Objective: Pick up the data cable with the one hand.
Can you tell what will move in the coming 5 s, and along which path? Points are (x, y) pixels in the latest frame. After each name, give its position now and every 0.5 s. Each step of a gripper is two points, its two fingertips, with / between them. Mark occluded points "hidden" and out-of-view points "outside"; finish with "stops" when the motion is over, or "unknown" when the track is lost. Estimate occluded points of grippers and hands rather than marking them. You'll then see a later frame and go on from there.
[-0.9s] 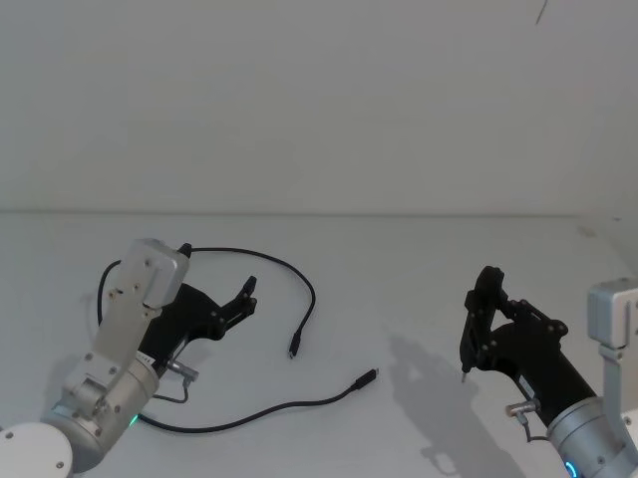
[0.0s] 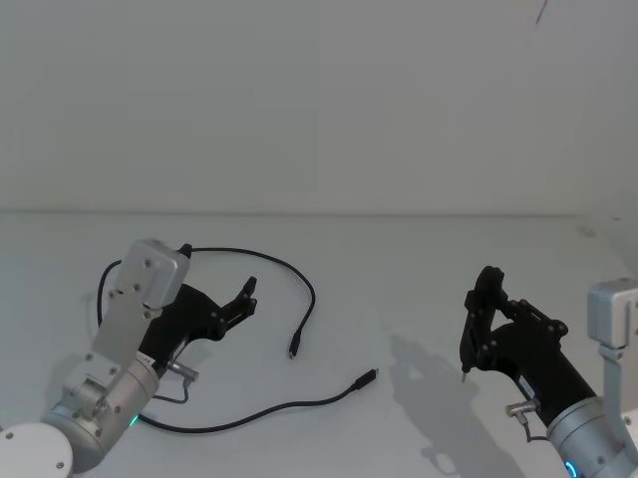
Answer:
black tester screwdriver: (478, 318) (478, 318) (478, 318) (478, 318) (478, 318) (478, 318) (478, 318) (478, 318) (478, 318) (478, 318) (471, 286)
robot's left gripper: (191, 243)/(254, 278) (196, 244)/(258, 280) (219, 264)/(274, 309) (231, 303)/(273, 358) (234, 341)/(266, 398) (245, 363)/(275, 417) (257, 372)/(285, 425) (266, 373)/(292, 420) (274, 384)/(287, 407) (277, 393)/(279, 397) (281, 383)/(283, 386)
robot's right gripper: (473, 291)/(493, 286) (473, 291)/(493, 286) (473, 291)/(493, 286) (473, 291)/(493, 286) (473, 291)/(493, 286) (473, 291)/(493, 286) (473, 291)/(493, 286) (473, 291)/(493, 286) (473, 291)/(493, 286) (473, 291)/(493, 286) (473, 261)/(493, 257)

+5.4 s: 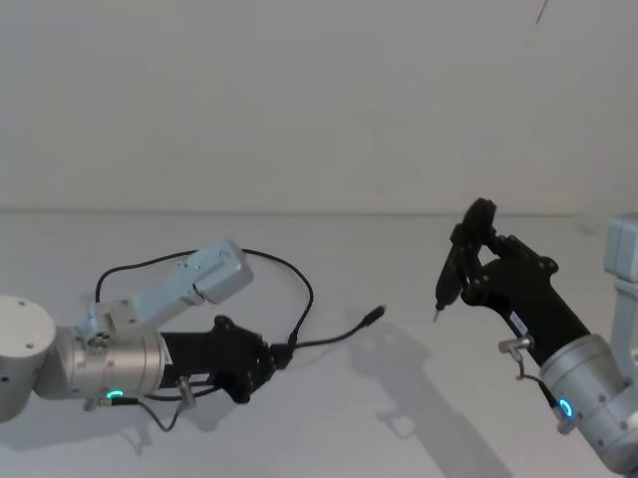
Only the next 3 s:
black data cable: (221, 319) (225, 310) (228, 304) (228, 303) stops
black tester screwdriver: (463, 254) (454, 224) (447, 196) (442, 181) (440, 179) stops
robot's left gripper: (290, 351)/(292, 355) (296, 321)/(298, 325) (298, 312)/(300, 316) stops
robot's right gripper: (461, 224)/(480, 220) (447, 196)/(466, 192) (446, 161)/(465, 156) (437, 149)/(456, 143) stops

